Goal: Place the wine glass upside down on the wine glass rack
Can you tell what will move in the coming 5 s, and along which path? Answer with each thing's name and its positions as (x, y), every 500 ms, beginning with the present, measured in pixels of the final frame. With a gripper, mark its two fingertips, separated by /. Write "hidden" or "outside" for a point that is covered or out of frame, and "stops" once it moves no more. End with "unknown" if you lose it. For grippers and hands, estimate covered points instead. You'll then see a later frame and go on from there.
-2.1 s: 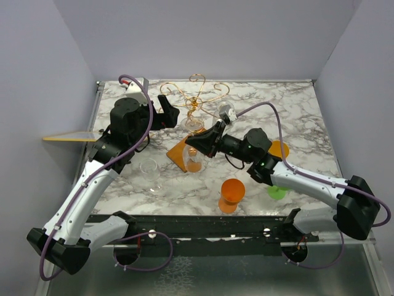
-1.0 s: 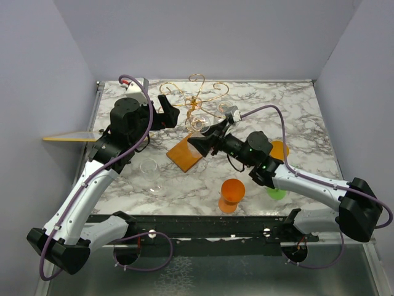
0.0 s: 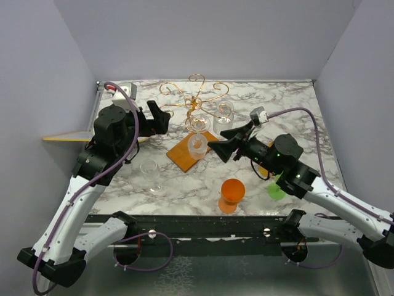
orange wine glass: (231, 195) (231, 195) (231, 195) (233, 190) (240, 168) (261, 133) (268, 91) (241, 83) (215, 86) (212, 83) (208, 92)
robot's left gripper: (146, 115)/(169, 114) (137, 116)/(161, 116) (141, 116)/(163, 115) (141, 113)/(163, 111) (141, 113)/(163, 110) (145, 107)/(166, 105) (165, 89)/(184, 89) (177, 70)/(185, 68) (187, 77)/(189, 71) (169, 78)/(166, 72) (182, 78)/(176, 71)
robot's right gripper: (210, 141)/(220, 132) (238, 155)/(254, 149) (235, 182)/(246, 175) (236, 184)/(237, 184) (249, 165)/(249, 165) (279, 131)/(279, 131) (293, 91)/(294, 91) (259, 86)/(259, 86) (235, 85)/(236, 84) (234, 82)/(234, 82) (231, 88)/(231, 88)

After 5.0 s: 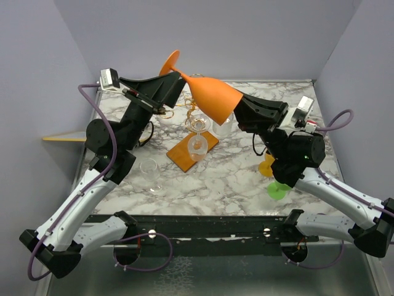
orange wine glass: (208, 92) (194, 91) (183, 96) (182, 130) (178, 154) (178, 154) (174, 147) (160, 131) (146, 118) (134, 109) (129, 102)
robot's left gripper: (184, 78)/(178, 71) (180, 65)/(178, 63) (168, 66)/(168, 66) (178, 101)/(178, 102) (189, 147)/(189, 148) (190, 150)/(190, 151) (186, 144)/(187, 146) (148, 127)/(166, 154) (135, 118)/(146, 125) (151, 113)/(151, 113) (138, 97)/(138, 97)
robot's right gripper: (230, 89)/(230, 88) (213, 88)/(214, 88) (208, 104)/(214, 93) (232, 129)/(238, 109) (211, 124)/(214, 112) (188, 136)/(186, 131) (179, 136)/(179, 136) (166, 122)/(166, 121) (155, 111)/(155, 111) (155, 112)/(154, 111) (173, 100)/(178, 86)

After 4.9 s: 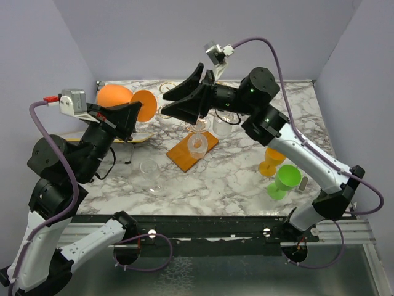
orange wine glass: (125, 102) (141, 102) (148, 98) (153, 96) (159, 99) (167, 99) (171, 97) (163, 89) (158, 93) (161, 99) (168, 106)
robot's left gripper: (141, 101)/(141, 101) (159, 94)/(159, 94) (162, 91)/(162, 91) (164, 86)/(164, 86) (165, 86)/(165, 86) (169, 87)/(169, 87) (172, 84)/(172, 84) (165, 77)/(165, 77) (160, 79)/(160, 79) (158, 85)/(158, 85) (150, 96)/(158, 89)
robot's right gripper: (162, 109)/(163, 96) (195, 99)/(204, 89) (210, 106)/(220, 95) (209, 105)/(220, 97) (203, 102)/(215, 97) (202, 104)/(213, 100) (203, 103)/(213, 99) stops

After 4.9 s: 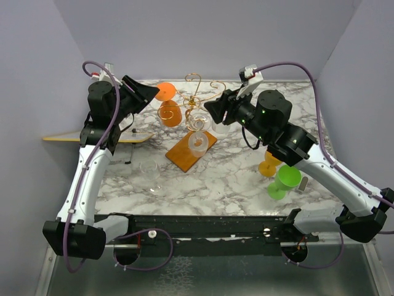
clear wine glass: (151, 174) (151, 174) (151, 174) (151, 174) (151, 174) (153, 173) (167, 171) (191, 158) (210, 119) (229, 77) (242, 71)
robot's left gripper: (153, 93)/(158, 89) (134, 101)/(150, 93) (138, 128)/(156, 130) (152, 156)/(161, 157) (152, 168)/(159, 168) (159, 169)/(161, 169) (172, 169)/(172, 169) (186, 167)/(186, 167) (197, 119)/(197, 119) (210, 77)/(210, 77) (241, 74)/(241, 74)
robot's right gripper: (206, 103)/(216, 99) (209, 107)/(222, 101) (222, 112)/(236, 108) (232, 112)/(247, 111) (231, 116)/(246, 114) (234, 117)/(249, 115) (239, 116)/(254, 115) (248, 116)/(262, 116) (277, 110)/(288, 111) (280, 111)/(289, 108) (256, 94)/(261, 93)

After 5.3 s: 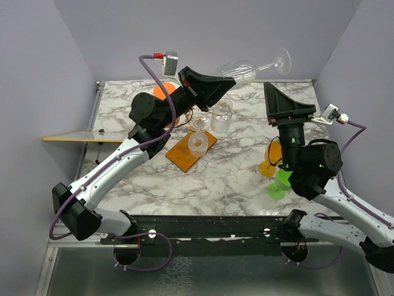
clear wine glass: (247, 72) (247, 79) (245, 86) (244, 91) (247, 100) (264, 121) (262, 137) (251, 143) (240, 144) (238, 143) (236, 143)
robot's left gripper: (235, 79)/(235, 79) (232, 85)/(232, 85) (227, 95)/(227, 95) (228, 98)/(228, 98) (223, 100)/(226, 111) (206, 98)/(216, 118) (223, 112)/(226, 130) (229, 117)/(232, 128) (235, 123)/(237, 126) (236, 132)/(236, 132) (235, 135)/(235, 135)
robot's right gripper: (267, 82)/(266, 88) (260, 78)/(257, 83) (262, 78)/(259, 80) (257, 79)/(255, 81) (254, 84)/(254, 85) (272, 108)/(273, 107) (255, 136)/(256, 134) (245, 141)/(245, 139) (232, 144)/(233, 142) stops

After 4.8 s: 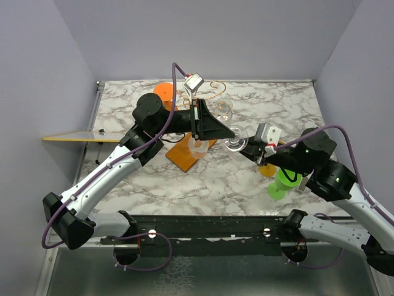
clear wine glass: (236, 142) (235, 136) (225, 91) (206, 55) (184, 47) (176, 62) (178, 75) (182, 83) (188, 91) (194, 92) (198, 85)
robot's left gripper: (235, 135)/(235, 135) (234, 138)/(234, 138) (231, 111)/(231, 111) (206, 44)/(206, 44) (174, 29)/(174, 29) (169, 44)/(169, 44) (175, 58)/(175, 58) (179, 63)/(179, 63) (187, 74)/(187, 74) (195, 75)/(195, 75) (199, 66)/(199, 66)
robot's right gripper: (230, 144)/(230, 142) (235, 155)/(242, 135) (264, 157)/(276, 128) (262, 151)/(276, 122) (256, 153)/(270, 124) (253, 152)/(267, 125) (253, 150)/(268, 124) (250, 147)/(265, 122) (239, 140)/(253, 119) (239, 137)/(254, 118) (240, 136)/(255, 117)

